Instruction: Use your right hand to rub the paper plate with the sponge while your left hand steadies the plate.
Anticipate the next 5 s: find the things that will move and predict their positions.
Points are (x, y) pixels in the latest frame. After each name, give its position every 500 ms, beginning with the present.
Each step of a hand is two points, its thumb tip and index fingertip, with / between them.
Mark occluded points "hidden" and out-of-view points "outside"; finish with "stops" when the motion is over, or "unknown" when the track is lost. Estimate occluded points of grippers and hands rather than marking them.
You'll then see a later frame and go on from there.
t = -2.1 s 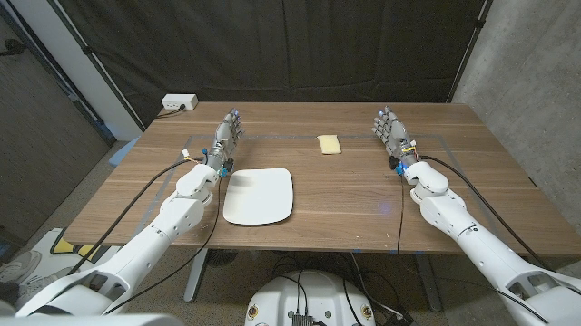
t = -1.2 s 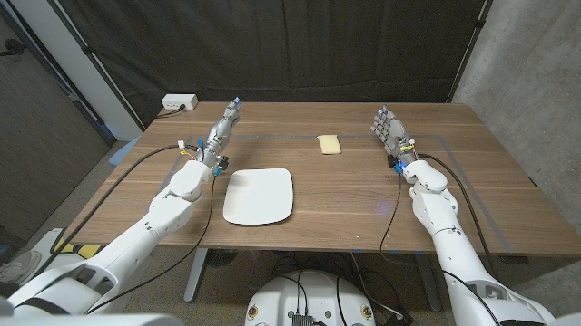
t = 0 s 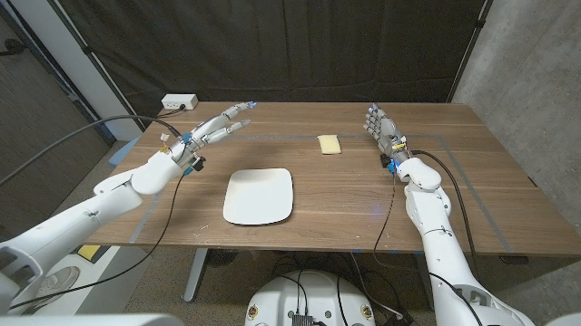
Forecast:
left hand: (249, 121)/(254, 104) (250, 139)/(260, 125) (244, 161)/(256, 148) (237, 180)/(250, 170) (230, 191)/(239, 187) (224, 199)/(229, 199) (219, 204)/(226, 201) (218, 208)/(229, 202) (222, 208)/(232, 202) (226, 207)/(237, 200) (228, 206)/(238, 199)
right hand: (370, 110)/(374, 105) (369, 105)/(373, 101) (365, 103)/(369, 98) (362, 101)/(366, 97) (360, 101)/(364, 96) (358, 100)/(363, 96) (357, 100)/(362, 95) (357, 99)/(361, 95) (357, 98)/(360, 94) (354, 101)/(353, 96) (346, 106)/(341, 102)

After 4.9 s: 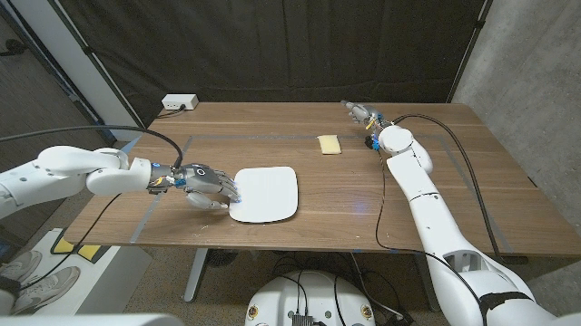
left hand: (228, 206)/(238, 199) (230, 205)/(239, 199) (231, 204)/(241, 199) (233, 203)/(242, 198) (235, 202)/(243, 196) (236, 201)/(245, 195) stops
right hand: (349, 106)/(342, 101) (338, 107)/(337, 104) (327, 109)/(332, 106) (319, 112)/(327, 109) (317, 118)/(324, 114) (317, 124)/(323, 119) (320, 131)/(325, 124) (320, 137)/(327, 130) (319, 142)/(330, 135) (319, 145)/(333, 138) (319, 145)/(332, 139)

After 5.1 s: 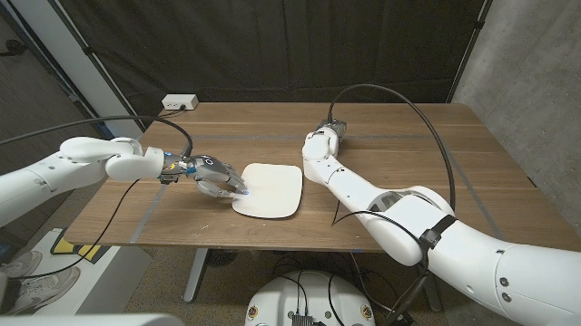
white square paper plate: (269, 190) (269, 190) (269, 190) (270, 189) (271, 189) (272, 188) (273, 188) (275, 188) (277, 187) stops
yellow sponge: hidden hidden hidden (318, 141) (308, 146) (301, 151) (299, 157) (299, 165) (300, 172) (302, 178) (306, 187)
left hand: (239, 197)/(247, 192) (239, 196)/(247, 192) (240, 196)/(247, 192) (242, 195)/(249, 191) (243, 195)/(251, 191) (244, 195)/(252, 191) (245, 195)/(253, 190) (247, 196)/(255, 190) (249, 197)/(257, 190) stops
right hand: (320, 145)/(332, 139) (321, 143)/(329, 139) (321, 140)/(326, 135) (316, 142)/(319, 136) (306, 147)/(308, 141) (300, 150)/(299, 145) (299, 156)/(296, 151) (299, 164)/(295, 159) (300, 170)/(295, 166) (302, 176)/(296, 172) (305, 185)/(298, 182)

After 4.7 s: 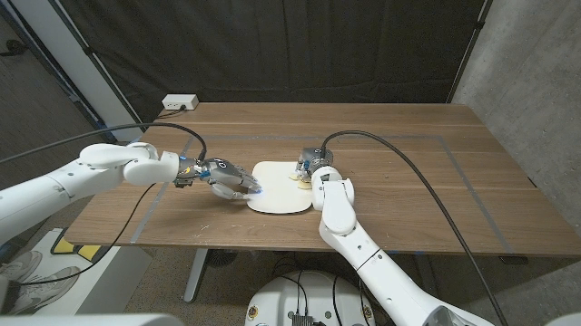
yellow sponge: (302, 180) (308, 192) (308, 198) (306, 189) (302, 180) (300, 167) (310, 153) (325, 140) (338, 134) (346, 138) (353, 144)
left hand: (252, 197)/(260, 191) (254, 197)/(262, 191) (255, 198)/(263, 191) (256, 199)/(264, 192) (256, 199)/(264, 192) (257, 198)/(265, 192) (258, 197)/(266, 191) (258, 193)/(265, 188) (254, 187)/(264, 186) (261, 163)/(274, 155) (256, 143)/(266, 133)
right hand: (302, 178)/(297, 175) (307, 190)/(300, 187) (307, 197)/(299, 193) (305, 187)/(297, 183) (302, 177)/(294, 174) (300, 164)/(292, 160) (310, 151)/(303, 146) (325, 139)/(319, 133) (339, 133)/(332, 128) (347, 137)/(340, 130) (353, 143)/(347, 137)

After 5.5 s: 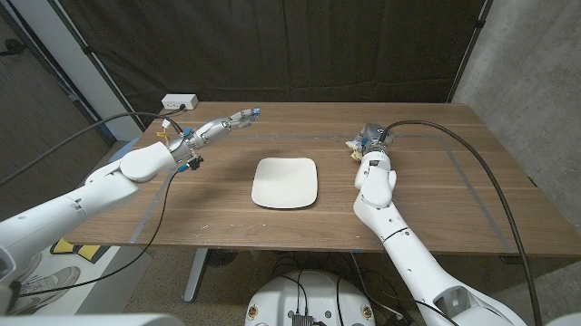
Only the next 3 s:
left hand: (251, 122)/(259, 111) (246, 118)/(252, 108) (241, 114)/(246, 105) (238, 112)/(243, 103) (234, 109)/(240, 99) (231, 105)/(236, 94) (229, 102)/(233, 91)
right hand: (360, 149)/(354, 143) (360, 154)/(356, 148) (359, 157)/(355, 151) (354, 154)/(350, 149) (350, 141)/(351, 136) (345, 128)/(352, 123) (342, 120)/(353, 115)

